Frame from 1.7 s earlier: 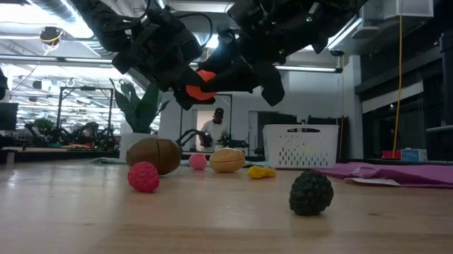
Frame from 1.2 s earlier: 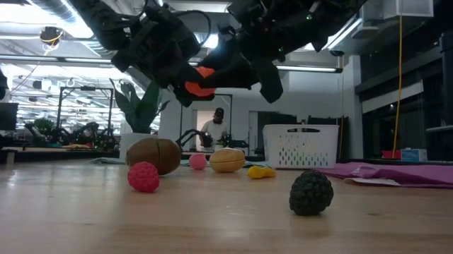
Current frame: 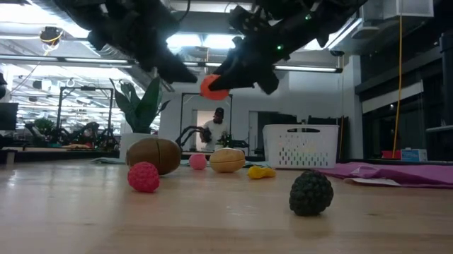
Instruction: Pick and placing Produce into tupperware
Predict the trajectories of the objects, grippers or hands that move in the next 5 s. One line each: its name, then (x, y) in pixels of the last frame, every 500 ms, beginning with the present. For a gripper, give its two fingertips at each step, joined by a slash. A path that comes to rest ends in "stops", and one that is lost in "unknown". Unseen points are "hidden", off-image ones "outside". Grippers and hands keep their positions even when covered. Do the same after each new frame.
orange toy fruit: (215, 88) (245, 76) (272, 75) (289, 85) (298, 97) (294, 101) (295, 93) (297, 102) (299, 120) (298, 135) (294, 145)
robot's left gripper: (196, 79)/(185, 68) (180, 70)/(171, 62) (175, 69)/(169, 61) (173, 76)/(173, 71) (171, 79)/(173, 75) (170, 83)/(172, 79) (170, 83)/(172, 79) (168, 88)/(170, 84) stops
robot's right gripper: (211, 88)/(210, 82) (240, 72)/(241, 70) (269, 67)/(269, 69) (282, 78)/(286, 80) (289, 91)/(295, 92) (285, 94)/(289, 98) (287, 88)/(291, 91) (289, 99)/(294, 102) (291, 113)/(296, 117) (281, 127)/(286, 130) (281, 128)/(285, 130)

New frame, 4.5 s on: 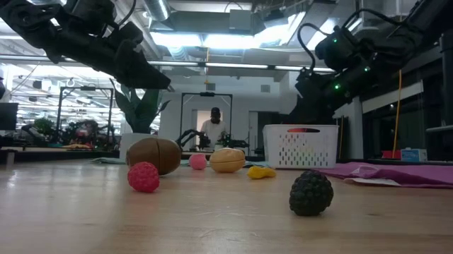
orange toy fruit: (298, 135) (294, 145) (292, 153) (292, 153) (292, 153) (292, 153) (292, 153) (292, 153) hidden hidden hidden
robot's left gripper: (168, 88)/(170, 83) (168, 88)/(170, 83) (168, 88)/(170, 83) (169, 87)/(169, 81) (171, 78)/(165, 70) (169, 72)/(159, 62) (164, 79)/(154, 68) stops
robot's right gripper: (281, 127)/(286, 130) (281, 128)/(285, 130) (279, 125)/(285, 129) (273, 89)/(276, 95) (275, 86)/(278, 95) (280, 94)/(276, 102) (280, 136)/(265, 138) (281, 174)/(260, 169) (275, 188)/(257, 182) (266, 185)/(257, 182) (256, 176)/(256, 175)

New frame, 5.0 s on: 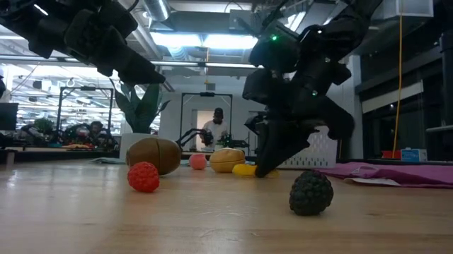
small yellow toy squash: (255, 171) (256, 120) (268, 87) (287, 84) (291, 87) (292, 90) (294, 94) (297, 101) (294, 109) (295, 127) (297, 143)
robot's right gripper: (256, 176)/(256, 175) (246, 124)/(246, 124) (270, 90)/(270, 90) (287, 84)/(287, 84) (290, 90)/(290, 90) (291, 93)/(291, 93) (290, 95)/(290, 95) (298, 104)/(298, 104) (292, 111)/(292, 111) (294, 125)/(294, 125) (289, 144)/(289, 144)

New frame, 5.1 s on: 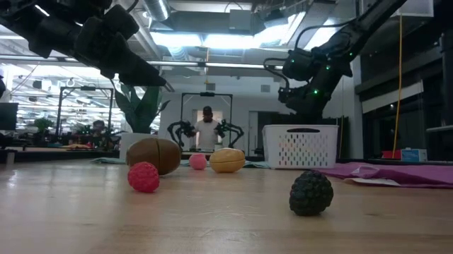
robot's left gripper: (165, 83)/(158, 74) (165, 83)/(158, 74) (165, 83)/(158, 73) (153, 87)/(148, 78) (137, 96)/(134, 89) (132, 113)/(132, 112) (133, 114)/(134, 113) (136, 115)/(140, 112) (151, 138)/(158, 141) (148, 163)/(151, 173) (151, 167)/(155, 175)
robot's right gripper: (289, 144)/(289, 144) (287, 131)/(290, 132) (279, 102)/(278, 107) (269, 94)/(265, 98) (273, 70)/(268, 75) (283, 64)/(276, 69) (282, 62)/(275, 66) (282, 62)/(275, 66) (287, 75)/(280, 79) stops

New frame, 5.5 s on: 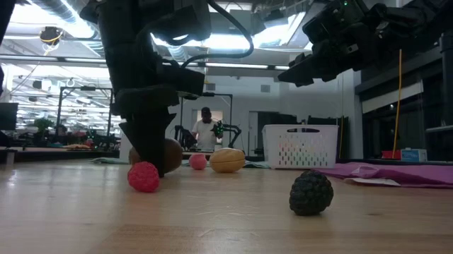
brown toy kiwi: (156, 157) (171, 89) (161, 53) (163, 51) (169, 51) (195, 61) (225, 73) (244, 78) (263, 85) (279, 89) (278, 85)
robot's left gripper: (153, 166)/(157, 172) (172, 102)/(174, 102) (169, 66)/(171, 60) (171, 58)/(166, 47) (184, 60)/(178, 50) (208, 71)/(211, 64) (231, 81)/(239, 78) (249, 77)/(257, 73) (279, 94)/(287, 89) (282, 98)/(288, 94) (281, 91)/(286, 87)
robot's right gripper: (286, 74)/(279, 77) (284, 74)/(277, 78) (297, 61)/(291, 65) (321, 54)/(313, 60) (339, 50)/(327, 55) (310, 72)/(307, 76) (307, 84)/(307, 87) (307, 83)/(307, 86) (317, 90)/(317, 93) (328, 90)/(326, 94) (328, 91)/(326, 95)

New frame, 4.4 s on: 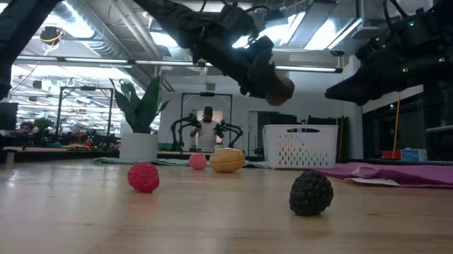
brown toy kiwi: (279, 90) (278, 86) (279, 88) (285, 111) (286, 122) (290, 146) stops
robot's left gripper: (283, 99)/(289, 95) (280, 92)/(285, 88) (281, 92)/(286, 88) (288, 118)/(293, 116) (288, 117)/(294, 115) (286, 116)/(292, 114) (268, 92)/(271, 87) (219, 62)/(220, 54) (200, 65)/(199, 56) (198, 73)/(196, 65) (190, 76)/(188, 69)
robot's right gripper: (327, 91)/(325, 95) (328, 91)/(326, 95) (328, 91)/(326, 95) (328, 91)/(326, 95) (328, 91)/(326, 95) (328, 92)/(326, 96) (328, 90)/(325, 93) (328, 67)/(322, 71) (303, 49)/(295, 56) (267, 66)/(261, 73) (255, 90)/(243, 96)

